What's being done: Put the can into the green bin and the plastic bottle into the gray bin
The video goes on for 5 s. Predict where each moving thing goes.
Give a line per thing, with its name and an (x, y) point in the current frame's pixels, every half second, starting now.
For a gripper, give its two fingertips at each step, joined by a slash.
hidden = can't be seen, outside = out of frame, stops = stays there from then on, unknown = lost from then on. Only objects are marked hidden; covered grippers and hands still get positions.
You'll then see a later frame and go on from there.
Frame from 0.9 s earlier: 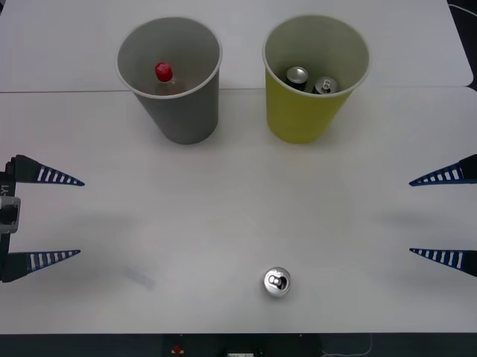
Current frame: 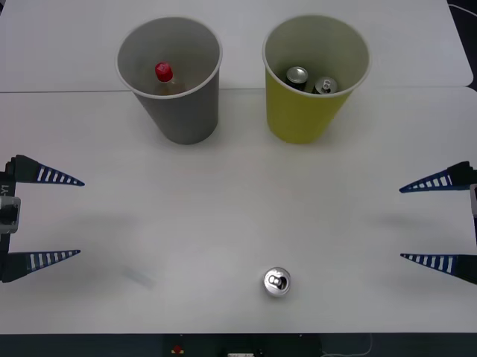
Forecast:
black and green drink can: (277, 282) (277, 282) (277, 282) (277, 282) (277, 282) (277, 282) (277, 282) (277, 282) (278, 281) (285, 275) (297, 262)
robot's right gripper: (406, 252)/(404, 192) (400, 275)/(393, 214) (385, 293)/(377, 232) (354, 306)/(350, 248) (318, 313)/(318, 256) (287, 313)/(290, 258) (269, 312)/(275, 258) (266, 298)/(269, 270) (266, 285)/(267, 282) (273, 280)/(273, 277) (283, 264)/(283, 261)

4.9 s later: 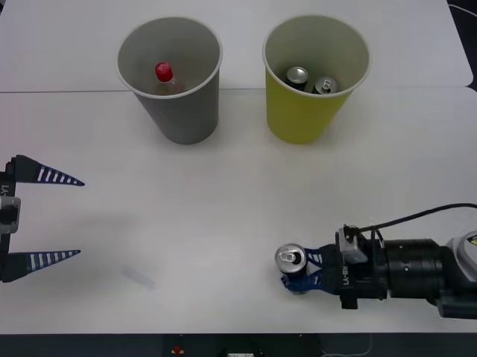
black and green drink can: (294, 268) (306, 245) (331, 210) (371, 163) (399, 99) (388, 46) (356, 25) (332, 47) (310, 82) (308, 87) (308, 87)
robot's right gripper: (280, 270)/(280, 267) (291, 242)/(292, 240) (315, 204)/(317, 202) (356, 156)/(358, 155) (386, 92)/(388, 91) (371, 38)/(373, 37) (340, 18)/(343, 17) (323, 26)/(336, 18) (316, 33)/(349, 9) (340, 49)/(365, 19) (354, 111)/(367, 61)

